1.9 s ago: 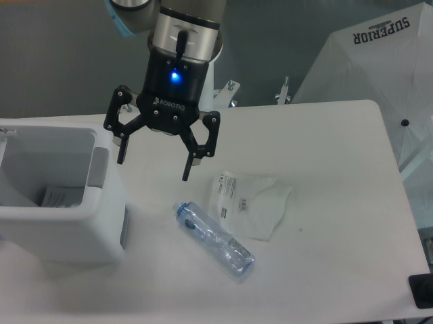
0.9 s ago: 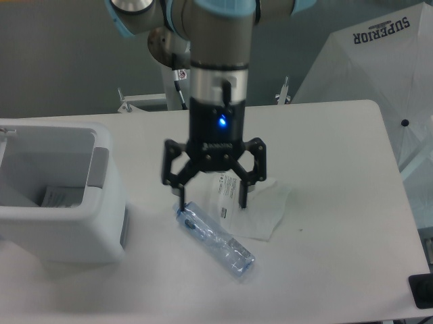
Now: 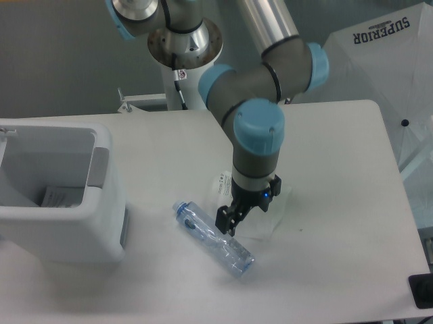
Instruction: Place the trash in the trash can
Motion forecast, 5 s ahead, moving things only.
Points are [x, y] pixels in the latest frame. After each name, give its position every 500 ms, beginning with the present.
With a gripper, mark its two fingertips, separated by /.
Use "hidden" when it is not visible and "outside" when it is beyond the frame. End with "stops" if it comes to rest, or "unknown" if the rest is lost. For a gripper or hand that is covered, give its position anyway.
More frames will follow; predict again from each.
clear plastic bottle: [215, 239] [215, 239] [215, 239] [215, 239] [215, 239] [215, 239] [214, 239] [214, 238] [210, 237] [223, 231] [241, 223]
gripper: [262, 207]/[232, 230] [266, 227]/[237, 250] [266, 240]/[236, 261] [264, 251]/[234, 272] [260, 253]/[231, 274] [261, 256]/[231, 276] [257, 257]/[234, 274] [256, 258]/[234, 273] [252, 259]/[231, 274] [261, 251]/[237, 266] [302, 238]/[268, 255]

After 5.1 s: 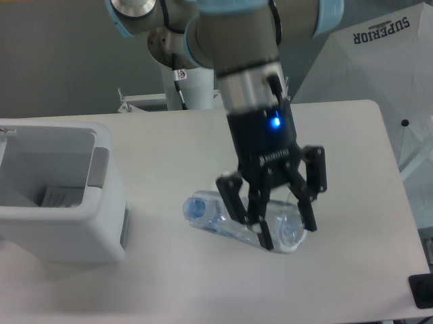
clear plastic bottle: [245, 221] [171, 190] [72, 187] [30, 183] [34, 180] [58, 198] [19, 209] stops
gripper: [310, 232]/[272, 250] [228, 185]/[172, 194] [96, 203]/[40, 204] [51, 205]/[1, 202] [53, 190]/[7, 186] [62, 179]/outside [210, 169]/[160, 183] [284, 181]/[247, 196] [296, 206]/[261, 215] [289, 216]/[254, 217] [288, 221]/[254, 221]

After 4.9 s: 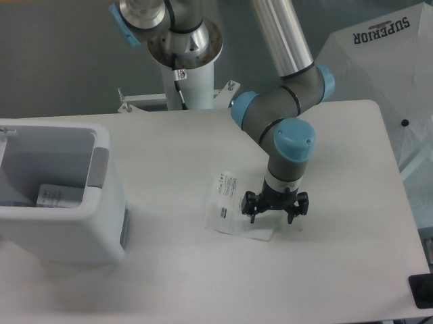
white plastic wrapper: [248, 205] [248, 205] [248, 205] [242, 204] [236, 203] [232, 202] [232, 202] [244, 204] [255, 205] [258, 195] [220, 178]
gripper: [289, 221]/[254, 220] [286, 222]/[252, 221] [283, 222]/[252, 221] [278, 223]/[255, 222] [274, 222]/[258, 222] [268, 222]/[260, 221] [262, 220]/[261, 220] [265, 215]/[265, 215] [271, 194]/[271, 194] [263, 179]/[263, 179] [241, 144]/[241, 144]

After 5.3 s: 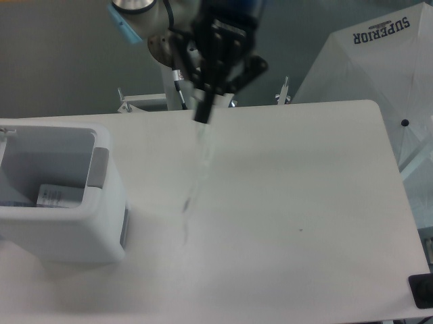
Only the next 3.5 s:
white plastic wrapper: [199, 169] [87, 136] [25, 118] [31, 132] [38, 148] [50, 163] [61, 175] [62, 180]
gripper: [200, 119]/[200, 119] [57, 85]/[57, 85] outside [6, 93]/[6, 93] [18, 113]/[18, 113] [31, 139]/[27, 137] [70, 160]/[19, 133] [131, 161]/[75, 149]

